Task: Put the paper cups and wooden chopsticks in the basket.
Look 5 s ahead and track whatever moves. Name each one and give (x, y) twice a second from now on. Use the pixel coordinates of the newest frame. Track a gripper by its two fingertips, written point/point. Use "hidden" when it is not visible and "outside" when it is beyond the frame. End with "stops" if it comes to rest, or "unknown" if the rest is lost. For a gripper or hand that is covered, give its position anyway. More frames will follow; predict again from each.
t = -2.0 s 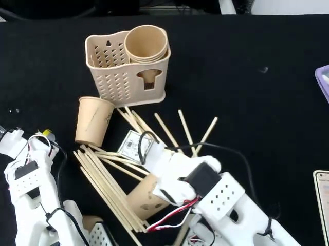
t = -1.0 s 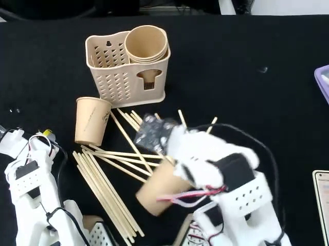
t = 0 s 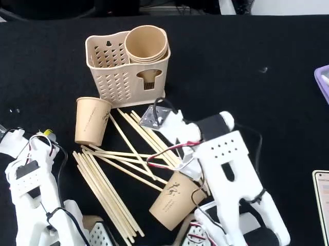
brown paper cup: (178, 201) (178, 202) (178, 203) (177, 204) (171, 197) (182, 156) (211, 136) (234, 142) (221, 145) (217, 145) (215, 145)
wooden chopstick: (133, 147) (133, 147) (133, 147) (133, 147) (131, 148) (137, 143) (142, 140) stops
wooden chopstick: (155, 147) (155, 147) (155, 147) (155, 147) (155, 147) (165, 123) (172, 106) stops
right gripper: (184, 169)/(202, 161) (181, 174)/(197, 166) (179, 178)/(193, 171) (176, 182)/(189, 176) (174, 175)/(181, 171) (181, 157)/(188, 153) (212, 146)/(223, 145) (242, 142)/(258, 145) (222, 140)/(240, 139) (213, 139)/(232, 134) (201, 152)/(216, 145)

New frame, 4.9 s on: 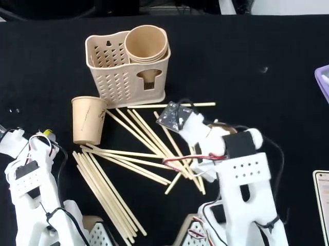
brown paper cup: (216, 143) (212, 149) (222, 97) (190, 66) (157, 34) (156, 28) (154, 34) (150, 42) (147, 50) stops
wooden chopstick: (192, 151) (191, 151) (171, 154) hidden hidden (216, 146) stops
left gripper: (49, 131)/(45, 133) (49, 131)/(45, 133) (49, 131)/(45, 133) (49, 131)/(45, 133) (49, 131)/(45, 133) (49, 131)/(45, 133) (49, 131)/(45, 133) (49, 130)/(45, 132) (49, 130)/(45, 132) (51, 118)/(43, 121) (54, 106)/(41, 109)
right gripper: (200, 152)/(218, 143) (202, 153)/(208, 150) (213, 109)/(218, 105) (180, 78)/(186, 75) (147, 48)/(153, 44) (145, 41)/(151, 37) (163, 62)/(172, 57) (184, 88)/(196, 82) (206, 114)/(221, 107) (205, 127)/(218, 122) (205, 140)/(214, 137)

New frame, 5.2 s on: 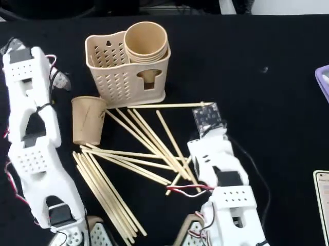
brown paper cup: (88, 120) (86, 122) (83, 124) (73, 124) (67, 78) (106, 22) (125, 28) (144, 34) (147, 40) (146, 46) (146, 46)
wooden chopstick: (142, 140) (139, 138) (135, 136) (130, 131) stops
left gripper: (54, 101)/(40, 105) (64, 105)/(49, 109) (69, 110)/(56, 114) (59, 113)/(54, 115) (55, 73)/(50, 76) (88, 21)/(81, 24) (107, 22)/(101, 25) (126, 22)/(121, 25) (133, 32)/(121, 33) (122, 53)/(103, 53) (82, 101)/(67, 102)
right gripper: (205, 146)/(213, 143) (205, 146)/(213, 143) (205, 146)/(213, 143) (205, 146)/(213, 143) (205, 146)/(213, 143) (205, 146)/(213, 143) (205, 146)/(213, 143) (205, 146)/(213, 143) (205, 146)/(213, 143) (206, 145)/(215, 143) (208, 143)/(221, 142)

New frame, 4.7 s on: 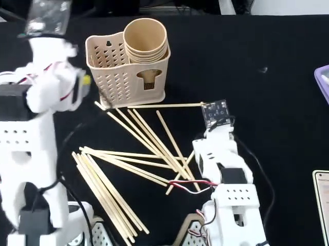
wooden chopstick: (216, 146) (216, 146) (216, 146) (215, 146) (205, 148) (216, 134) (186, 99) (150, 60) (118, 28) (101, 21) (98, 33)
wooden chopstick: (191, 156) (191, 156) (191, 156) (191, 156) (204, 159) (218, 147) (189, 110) (154, 70) (122, 36) (105, 28) (98, 29)
left gripper: (88, 80)/(71, 80) (77, 120)/(64, 121) (73, 135)/(65, 138) (70, 132)/(66, 136) stops
right gripper: (208, 145)/(219, 143) (208, 142)/(223, 141) (205, 139)/(223, 138) (200, 142)/(220, 142) (202, 142)/(208, 142) (214, 132)/(219, 131) (182, 94)/(187, 93) (143, 53)/(149, 50) (107, 16)/(114, 12) (89, 4)/(95, 0) (83, 15)/(93, 9)

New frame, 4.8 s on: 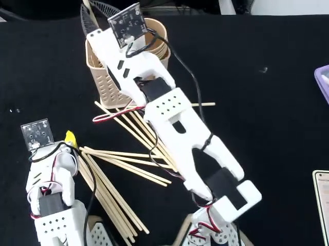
wooden chopstick: (95, 22) (101, 45) (105, 59) stops
wooden chopstick: (98, 29) hidden hidden (115, 70) (115, 70) (115, 70) (115, 70) (115, 70) (115, 70) (115, 70) hidden
wooden chopstick: (118, 194) (118, 194) (118, 194) (118, 194) (117, 192) (115, 189) (118, 174) (129, 140) (103, 74) (90, 33) (95, 28)
wooden chopstick: (112, 192) (112, 192) (112, 192) (112, 192) (112, 191) (112, 190) (116, 175) (127, 141) (102, 75) (89, 34) (94, 29)
left gripper: (69, 131)/(66, 135) (69, 131)/(66, 135) (69, 131)/(66, 135) (57, 135)/(53, 138) (36, 141)/(32, 144) (31, 143)/(27, 147) (30, 143)/(26, 147) (36, 139)/(32, 143) (44, 137)/(40, 140) (49, 135)/(45, 138) (49, 135)/(45, 138)
right gripper: (83, 4)/(89, 1) (83, 27)/(98, 19) (104, 82)/(121, 72) (123, 163)/(136, 153) (106, 190)/(115, 180) (107, 188)/(113, 182) (116, 177)/(120, 173) (138, 152)/(142, 147) (104, 79)/(112, 73) (85, 32)/(95, 28) (90, 26)/(97, 23)

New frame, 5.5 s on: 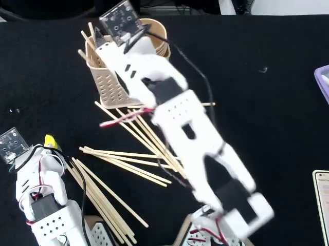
wooden chopstick: (130, 131) (130, 131) (130, 131) (131, 134) (132, 137) (128, 136) (114, 121) (91, 59) (82, 33) (86, 34) (91, 39)
wooden chopstick: (148, 141) (148, 141) (148, 141) (146, 144) (143, 145) (138, 145) (126, 133) (100, 69) (88, 41) (91, 43) (98, 49)
wooden chopstick: (157, 144) hidden hidden hidden hidden (172, 125) stops
wooden chopstick: (161, 145) hidden hidden hidden hidden (169, 115) (169, 111) stops
wooden chopstick: hidden hidden (178, 151) (178, 151) (180, 150) (185, 146) (185, 146) hidden (185, 146) stops
wooden chopstick: (102, 73) (103, 65) stops
right gripper: (96, 28)/(113, 22) (135, 132)/(150, 122) (140, 142)/(156, 131) (139, 143)/(152, 134) (139, 144)/(147, 137) (137, 145)/(141, 140) (128, 136)/(133, 131) (102, 81)/(110, 74) (75, 31)/(84, 24) (78, 32)/(87, 26) (88, 44)/(97, 38)

